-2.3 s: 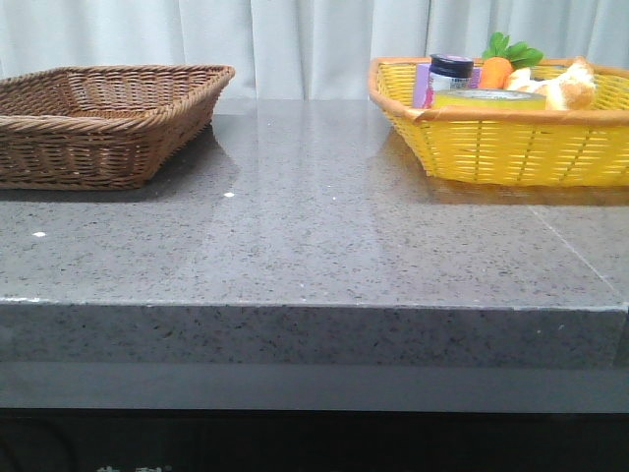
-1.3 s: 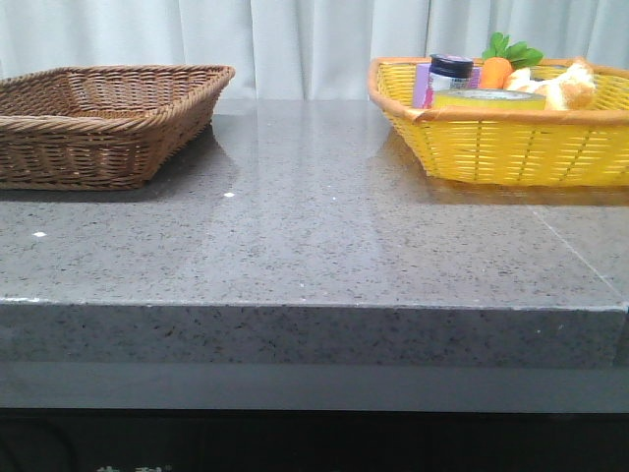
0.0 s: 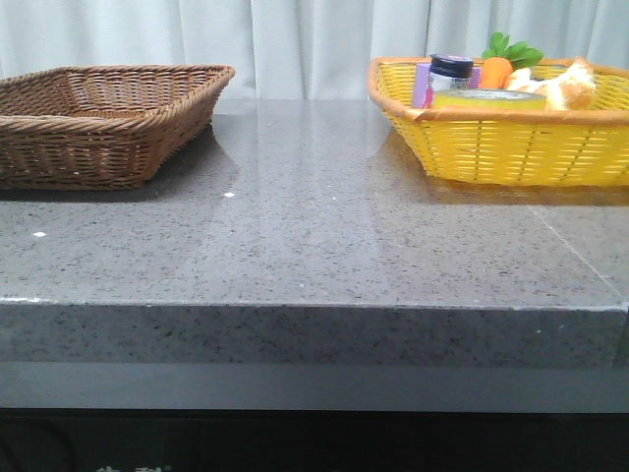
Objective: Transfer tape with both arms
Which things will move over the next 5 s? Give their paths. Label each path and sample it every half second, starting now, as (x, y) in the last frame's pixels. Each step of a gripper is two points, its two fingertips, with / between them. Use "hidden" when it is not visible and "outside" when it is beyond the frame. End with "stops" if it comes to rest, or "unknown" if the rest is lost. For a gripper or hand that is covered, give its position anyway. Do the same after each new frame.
yellow tape roll: (489, 120) (489, 120) (489, 120) (489, 120) (489, 120) (496, 92) (509, 44) (459, 12) (315, 74) (280, 151) (275, 193)
robot's right gripper: outside outside outside outside (525, 62)/(580, 73) (524, 98)/(560, 105) (535, 85)/(556, 89) outside (347, 16)/(374, 22) (316, 156)/(342, 157) outside

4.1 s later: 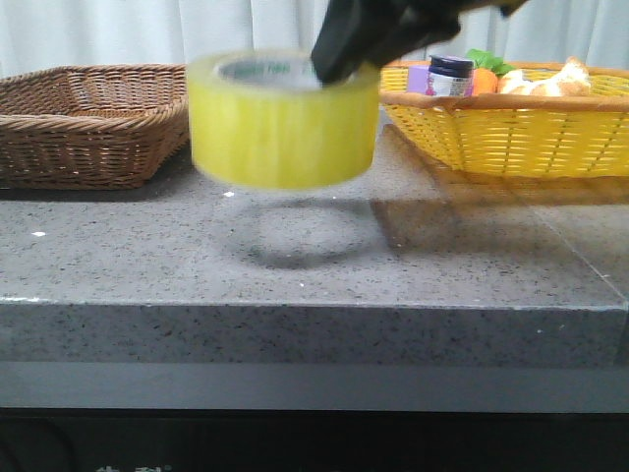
yellow tape roll: (283, 119) (279, 161) (274, 203) (273, 212) (273, 212) (273, 212) (273, 212) (270, 212) (267, 211) (202, 96) (123, 25)
robot's left gripper: outside outside outside outside outside outside (80, 98)/(145, 81) (186, 172)/(247, 162) (204, 178)/(226, 176) (208, 98)/(224, 96) outside
robot's right gripper: (331, 64)/(357, 69) (311, 154)/(345, 155) outside outside outside stops

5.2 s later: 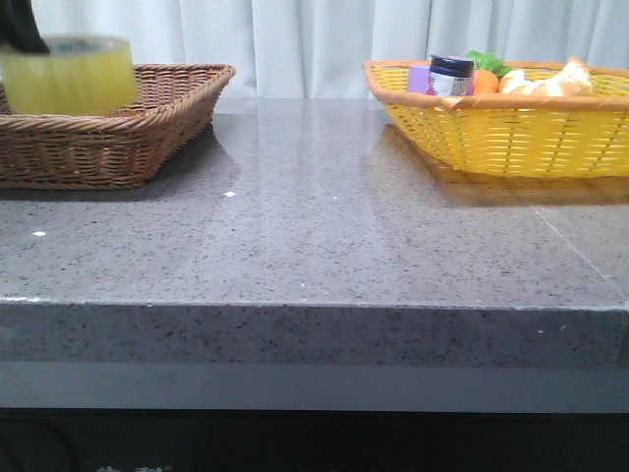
yellow tape roll: (70, 79) (72, 98) (74, 117) stops
robot's left gripper: (14, 59)/(29, 58) (0, 57)/(43, 52) outside outside stops

